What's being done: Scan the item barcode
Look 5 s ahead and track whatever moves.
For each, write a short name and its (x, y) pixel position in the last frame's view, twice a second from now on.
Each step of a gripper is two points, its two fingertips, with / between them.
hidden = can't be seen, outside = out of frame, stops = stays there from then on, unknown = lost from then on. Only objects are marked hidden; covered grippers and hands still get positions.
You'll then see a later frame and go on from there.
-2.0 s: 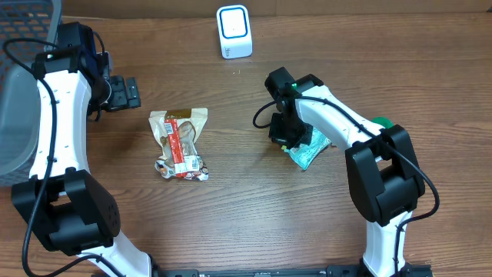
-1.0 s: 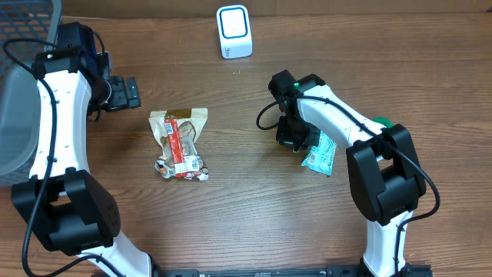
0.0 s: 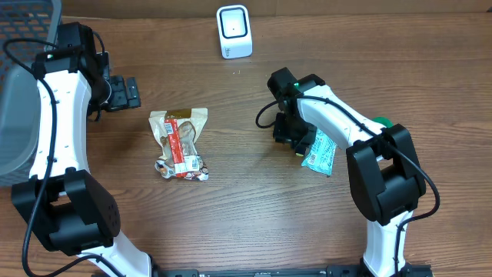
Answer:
robot's right gripper: (285, 143)/(298, 145) (243, 142)/(253, 144) (221, 151)/(233, 151) (217, 152)/(225, 152) (179, 151)/(190, 149) (172, 170)/(185, 164) (176, 164)/(188, 159) (176, 167)/(189, 162) (183, 164)/(196, 159) (187, 164)/(200, 159) (188, 168)/(204, 161)

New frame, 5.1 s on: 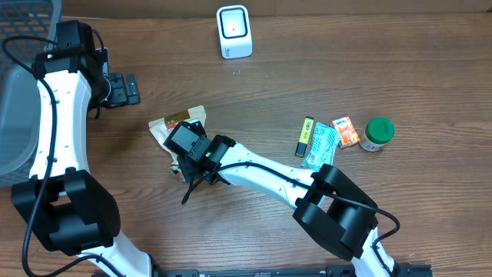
robot's right gripper: (189, 168)/(204, 161) (191, 175)/(206, 169) (197, 173)/(199, 172) (194, 172)/(199, 170) (186, 169)/(198, 163) (188, 165)/(202, 158) (186, 169)/(200, 162) (189, 164)/(203, 157) (188, 167)/(203, 162) (181, 169)/(197, 162) (183, 168)/(196, 161)

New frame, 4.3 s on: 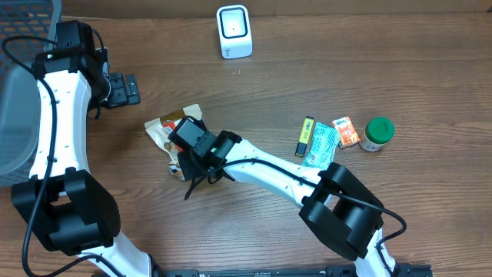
red stick sachet: (181, 146) (182, 145) (183, 145) (187, 143) (206, 140) (222, 138) (231, 138) (236, 138) (236, 139) (236, 140) (242, 139)
robot's right gripper: (185, 169)/(201, 163) (182, 169)/(196, 162) (188, 165)/(192, 163) (201, 158)/(201, 158) (225, 158)/(225, 158) (239, 152)/(242, 150) (240, 153)/(250, 148) (248, 154)/(261, 151) (242, 158)/(254, 155) (243, 159)/(255, 156) (250, 157)/(255, 156)

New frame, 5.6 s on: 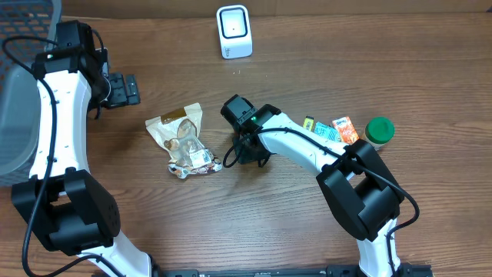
red stick sachet: hidden hidden (233, 123) (211, 151) (218, 135) (232, 48) (243, 20) (251, 7) (254, 18) (258, 29) (258, 30)
robot's right gripper: (252, 156)/(253, 156) (252, 155)/(252, 155) (246, 145)/(247, 145) (235, 166)/(235, 165) (241, 149)/(241, 149) (264, 75)/(264, 75) (268, 3)/(268, 3) (274, 15)/(274, 15) (274, 29)/(275, 29) (276, 39)/(276, 39) (275, 40)/(275, 40)

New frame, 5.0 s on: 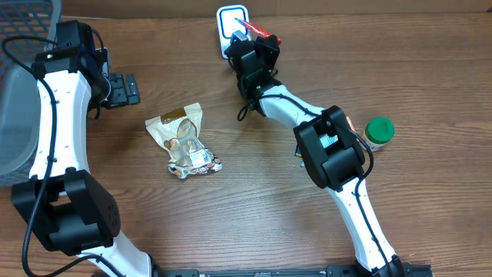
red stick sachet: (258, 30) (256, 28) (281, 88) (294, 124) (295, 129) (297, 134) stops
beige snack pouch: (182, 142) (182, 142) (182, 142) (182, 142) (182, 142) (182, 142) (182, 142) (182, 142) (182, 142) (182, 142) (203, 142)
robot's right gripper: (275, 40)/(275, 40) (273, 41)/(273, 41) (294, 121)/(294, 121) (298, 138)/(298, 138) (297, 148)/(297, 148) (296, 151)/(305, 153) (260, 130)/(271, 132) (185, 140)/(205, 133) (187, 144)/(208, 135) (196, 145)/(213, 141) (194, 149)/(202, 147)

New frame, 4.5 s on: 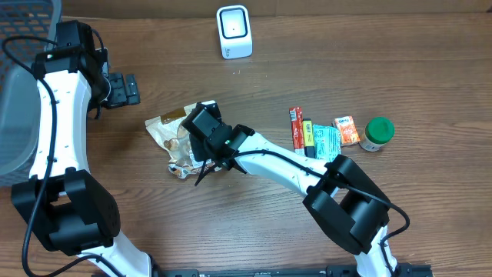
beige snack pouch: (182, 142) (203, 142) (223, 143) (239, 144) stops
robot's left gripper: (95, 106)/(134, 99) (95, 106)/(134, 99) (95, 106)/(134, 99) (95, 106)/(134, 99) (95, 106)/(134, 99) (93, 97)/(132, 90) (112, 92)/(146, 79) (153, 113)/(164, 108) (202, 138)/(208, 137) (199, 146)/(206, 145) (199, 144)/(206, 144)
robot's right gripper: (196, 145)/(213, 141) (194, 149)/(202, 147) (230, 142)/(230, 142) (211, 161)/(229, 170) (229, 140)/(259, 141) (232, 140)/(268, 138) (241, 137)/(277, 137) (244, 140)/(280, 138) (244, 136)/(278, 137) (242, 135)/(276, 135) (243, 141)/(275, 141)

